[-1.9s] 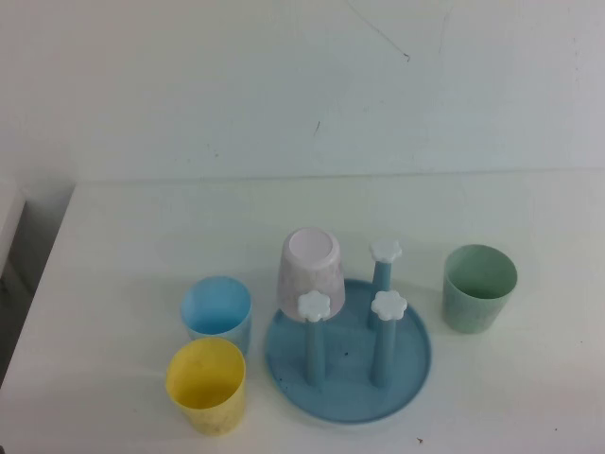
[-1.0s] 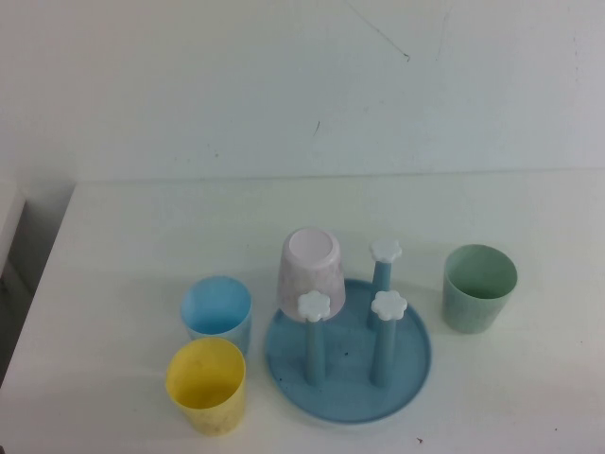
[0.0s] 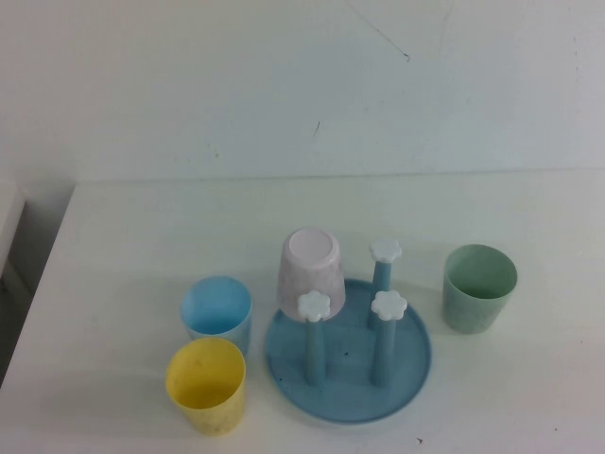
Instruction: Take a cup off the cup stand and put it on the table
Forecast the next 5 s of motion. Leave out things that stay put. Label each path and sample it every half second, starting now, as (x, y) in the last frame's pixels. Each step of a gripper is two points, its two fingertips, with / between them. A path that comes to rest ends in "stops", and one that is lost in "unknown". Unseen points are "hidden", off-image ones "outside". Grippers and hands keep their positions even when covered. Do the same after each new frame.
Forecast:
pink cup: (311, 274) (311, 274) (311, 274) (311, 274) (311, 274) (311, 274) (311, 277) (312, 281) (312, 285) (331, 173) (466, 115)
robot's left gripper: outside outside outside (79, 298)/(79, 298) (256, 230)/(257, 230) (285, 208)/(336, 242) (290, 246)/(333, 275) (298, 245)/(337, 271) (294, 250)/(333, 275) (306, 129)/(351, 154) (470, 44)/(534, 42)

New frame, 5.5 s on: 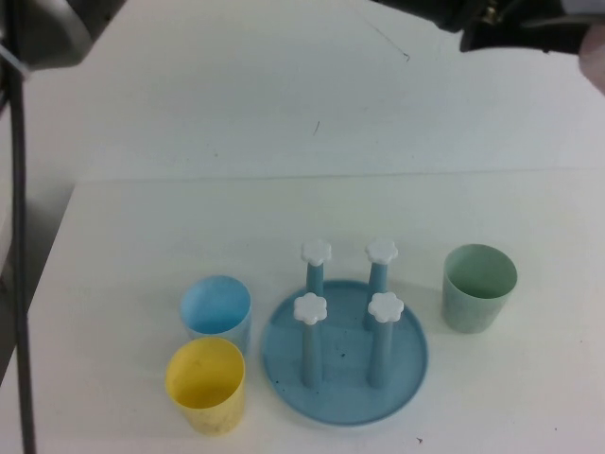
pink cup: (601, 57) hidden hidden (588, 319) (537, 349) (520, 352) stops
robot's left gripper: outside outside (599, 94)/outside (403, 110)/(404, 111) (317, 344)/(317, 344) (235, 364)/(235, 364) (93, 317)/(94, 317) (54, 368)/(54, 368) (55, 356)/(56, 356) (55, 355)/(56, 356) outside
robot's right gripper: outside outside outside outside (514, 383)/(516, 382) (496, 380)/(505, 369) (514, 307)/(526, 295) outside outside stops

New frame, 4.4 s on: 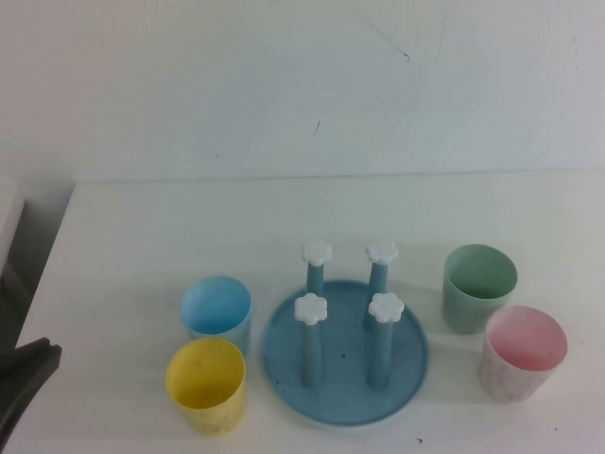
robot's left gripper: (55, 355)/(56, 356) (29, 356)/(29, 356) outside outside stops

